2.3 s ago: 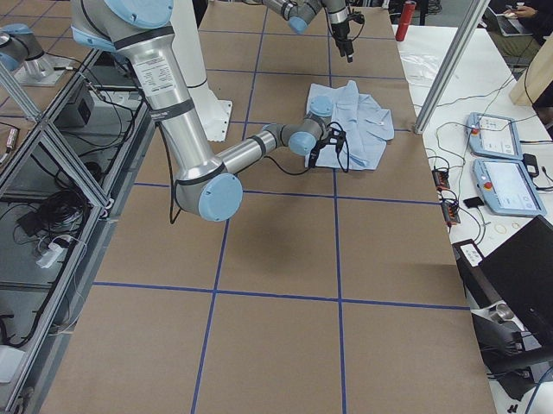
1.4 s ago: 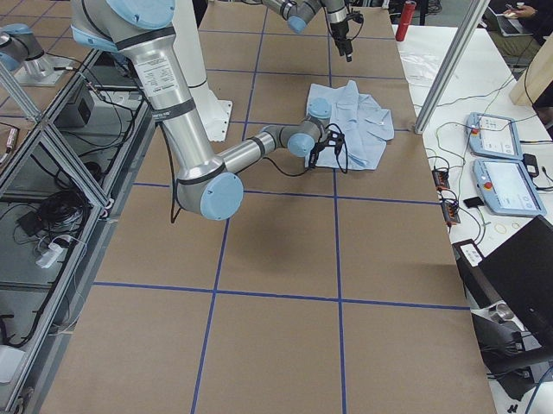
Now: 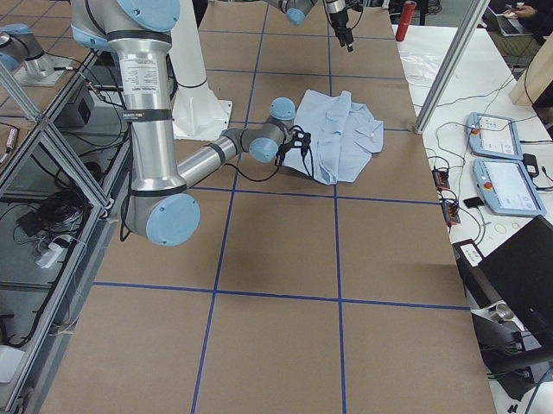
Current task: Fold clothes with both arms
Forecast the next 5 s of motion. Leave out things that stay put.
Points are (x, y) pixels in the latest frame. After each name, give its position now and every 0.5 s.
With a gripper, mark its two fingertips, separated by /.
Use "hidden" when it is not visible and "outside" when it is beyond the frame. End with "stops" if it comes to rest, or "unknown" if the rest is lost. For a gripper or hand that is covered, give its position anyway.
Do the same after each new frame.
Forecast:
light blue shirt: (334, 137) (315, 143) (297, 149) (279, 155) (277, 155) (277, 155) (277, 155) (277, 155) (278, 155) (284, 150) (289, 145)
robot's left gripper: (343, 48)/(350, 53) (342, 45)/(348, 49) (340, 46)/(346, 50) (326, 58)/(331, 62) (304, 82)/(310, 88) (294, 96)/(300, 104) (292, 100)/(297, 108) (291, 103)/(295, 109) (291, 106)/(293, 109) (293, 105)/(293, 105) (316, 96)/(316, 96)
robot's right gripper: (280, 163)/(280, 163) (235, 160)/(235, 160) (203, 150)/(202, 155) (238, 122)/(233, 141) (273, 106)/(268, 127) (284, 106)/(279, 126) stops

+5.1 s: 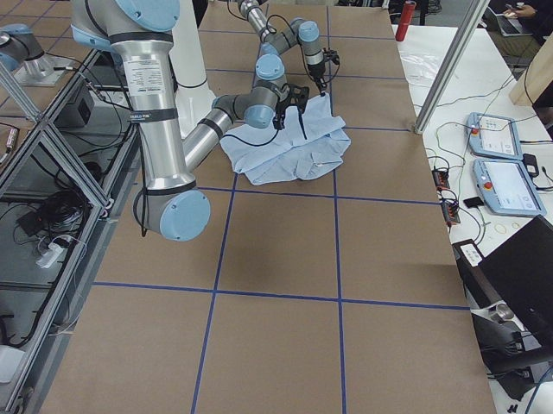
light blue shirt: (290, 144) (306, 138) (321, 132) stops
robot's left gripper: (322, 96)/(322, 96) (355, 101)/(355, 101) (371, 100)/(371, 100) (367, 94)/(371, 100) (349, 76)/(353, 84) (332, 56)/(334, 64) (330, 56)/(332, 64) (329, 58)/(332, 65) (329, 60)/(331, 67) (326, 63)/(328, 71) (321, 68)/(324, 76)
robot's right gripper: (288, 106)/(283, 127) (290, 108)/(284, 129) (292, 112)/(286, 133) (290, 117)/(286, 137) (287, 114)/(286, 130) (277, 116)/(280, 130) (270, 121)/(275, 133) (268, 126)/(273, 137) (269, 130)/(274, 141) (271, 136)/(276, 146) (267, 154)/(273, 165)

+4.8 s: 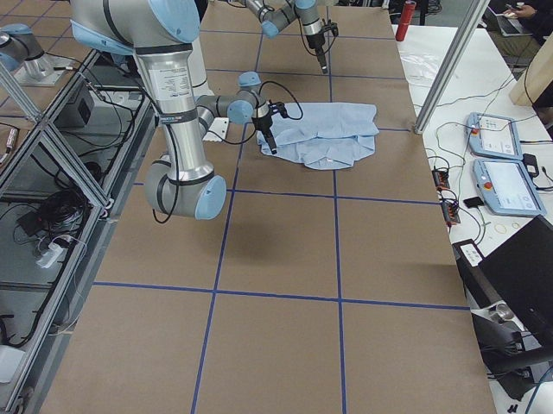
robot's left gripper: (323, 67)/(325, 74) (321, 69)/(323, 76) (321, 69)/(323, 77) (321, 69)/(323, 77) (321, 70)/(323, 77) (321, 70)/(323, 78) (320, 71)/(322, 78) (317, 73)/(319, 81) stops
robot's right gripper: (268, 144)/(274, 155) (273, 160)/(278, 171) (286, 134)/(292, 146) (285, 126)/(292, 137) (281, 126)/(288, 137) (281, 131)/(288, 141) (283, 137)/(290, 147) (296, 157)/(304, 167) (308, 171)/(318, 181) (322, 141)/(333, 152) (331, 125)/(340, 136)

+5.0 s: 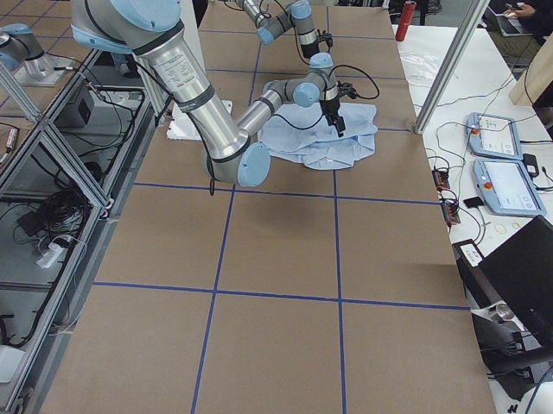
robot's left gripper: (316, 76)/(318, 83) (316, 77)/(318, 84) (316, 77)/(318, 84) (315, 77)/(318, 85) (315, 78)/(317, 86) (314, 79)/(317, 86) (313, 80)/(316, 87) (310, 78)/(312, 84) (297, 80)/(300, 86) (275, 93)/(280, 99) (262, 100)/(266, 107)
robot's right gripper: (331, 126)/(340, 137) (331, 122)/(339, 132) (328, 127)/(336, 136) (328, 132)/(336, 141) (333, 138)/(341, 146) (342, 149)/(351, 158) (352, 161)/(363, 171) (342, 144)/(352, 157) (315, 132)/(320, 149) (296, 132)/(297, 149) (287, 133)/(287, 150)

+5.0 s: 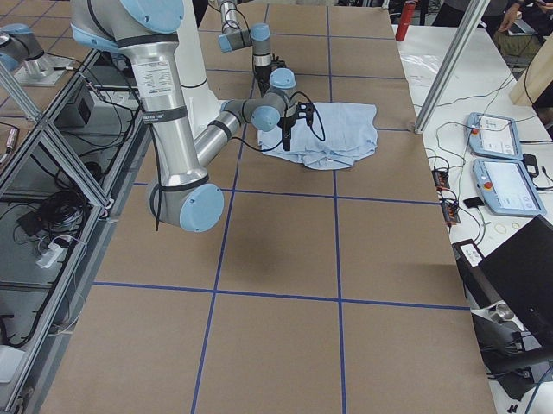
robot's right gripper: (287, 133)/(287, 150) (286, 133)/(285, 150) (286, 133)/(285, 151) (286, 133)/(285, 150) (285, 134)/(285, 151) (285, 134)/(285, 151) (285, 134)/(284, 151) (283, 132)/(281, 149) (272, 126)/(266, 142) (269, 125)/(259, 138) (271, 129)/(261, 142)

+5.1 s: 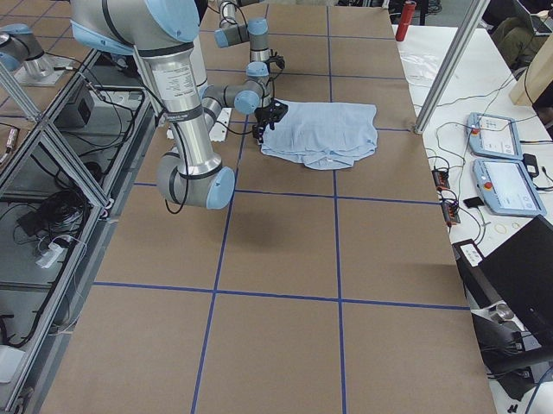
light blue shirt: (320, 133) (320, 133) (320, 133) (320, 133) (320, 133) (320, 132) (319, 132) (305, 130) (292, 129) stops
robot's left gripper: (264, 102)/(264, 102) (264, 103)/(264, 103) (264, 103)/(264, 103) (264, 103)/(264, 103) (264, 103)/(264, 103) (264, 103)/(264, 103) (264, 103)/(264, 103) (255, 98)/(255, 98) (235, 83)/(235, 84) (244, 81)/(244, 81) (280, 88)/(280, 88)
robot's right gripper: (272, 130)/(261, 142) (272, 135)/(262, 147) (270, 139)/(260, 150) (270, 141)/(260, 152) (267, 145)/(263, 150) (266, 147)/(266, 147) (267, 142)/(267, 142) (256, 133)/(256, 133) (236, 117)/(236, 117) (249, 113)/(249, 113) (283, 119)/(283, 120)

